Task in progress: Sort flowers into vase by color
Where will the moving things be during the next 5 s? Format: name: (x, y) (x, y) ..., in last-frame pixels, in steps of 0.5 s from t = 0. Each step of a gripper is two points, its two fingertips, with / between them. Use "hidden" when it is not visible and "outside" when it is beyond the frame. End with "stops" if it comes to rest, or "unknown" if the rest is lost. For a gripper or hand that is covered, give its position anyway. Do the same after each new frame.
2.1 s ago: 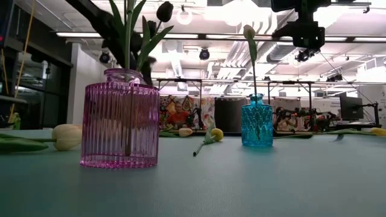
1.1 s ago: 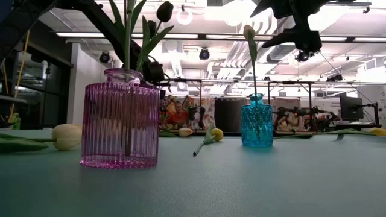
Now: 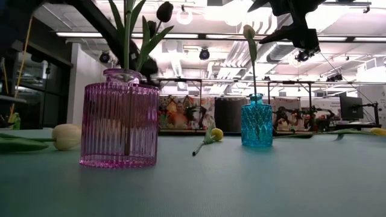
pale cream tulip: (136, 113) (142, 57) (138, 3) hidden hidden hidden (268, 23) (262, 29) stops
robot's left gripper: (143, 118)/(143, 118) (150, 57)/(150, 57) outside outside outside outside (271, 6)/(271, 6) (265, 19)/(265, 19) (268, 15)/(268, 15) (267, 19)/(267, 19) (266, 19)/(266, 19)
robot's right gripper: (249, 16)/(260, 43) outside/(246, 21) outside outside outside outside outside stops

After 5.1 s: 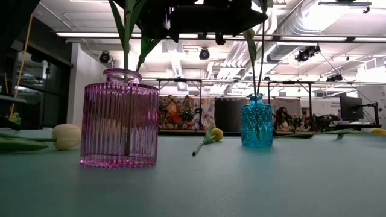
pale cream tulip: (262, 33) (264, 40) (268, 47) (274, 51) (280, 54) stops
yellow tulip: (127, 54) (127, 54) (127, 54) (127, 54) (127, 54) (127, 54) (127, 54) (125, 54) (125, 54) (122, 54) (119, 54)
robot's left gripper: (266, 18)/(266, 18) (268, 31)/(268, 31) (269, 35)/(272, 32) (254, 19)/(262, 4) outside outside (35, 15)/outside (4, 113)/outside (4, 121)/outside outside outside

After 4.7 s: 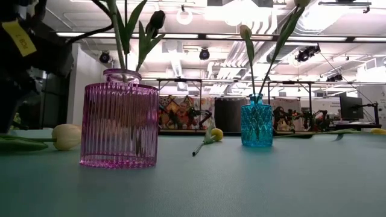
cream white tulip: (35, 141) (33, 136) (44, 59) (51, 8) (51, 1) hidden hidden (252, 21) (249, 31) (247, 36) (249, 33)
yellow tulip: (121, 54) (118, 54) (102, 47) (99, 66) (107, 104) stops
robot's left gripper: outside outside outside outside outside outside outside outside outside (247, 7)/(247, 7) outside

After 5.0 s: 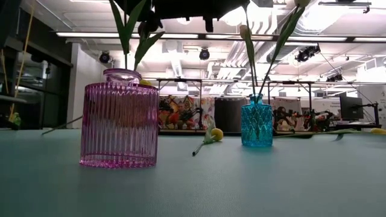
cream white tulip: (249, 33) (251, 45) (252, 51) (238, 60) stops
robot's left gripper: outside (253, 17)/(253, 17) (251, 20)/(253, 11) (240, 11)/outside outside (123, 43)/(133, 40) (88, 83)/(86, 78) (98, 102)/(85, 101) (104, 104)/(97, 105) (102, 105)/(98, 105) (103, 110)/(97, 110)

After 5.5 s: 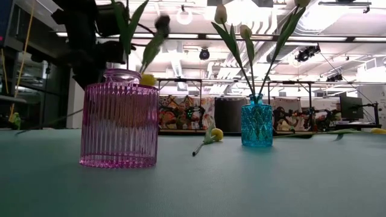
yellow tulip: (98, 103) (108, 62) (111, 31) (109, 20) hidden hidden hidden hidden hidden (127, 21) (121, 27)
dark purple tulip: (144, 63) (137, 59) (128, 45) (131, 91) (134, 108) (158, 113) (164, 115) stops
robot's left gripper: (101, 105)/(100, 105) (106, 71)/(106, 71) (121, 14)/(121, 14) (120, 8)/(120, 8) outside outside outside outside outside outside outside

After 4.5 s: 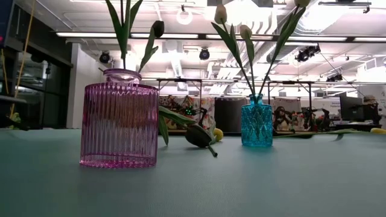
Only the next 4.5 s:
yellow tulip: (127, 21) (121, 27) (115, 34) (109, 41) (103, 48) stops
dark purple tulip: (164, 115) (164, 115) (164, 115) (164, 115) (164, 115) (164, 115) (164, 115) (164, 115) (163, 98) (170, 29)
robot's left gripper: outside outside outside outside outside (94, 21)/(85, 14) (105, 67)/(91, 72) (113, 73)/(101, 78) (105, 73)/(105, 73) (95, 20)/(95, 20)

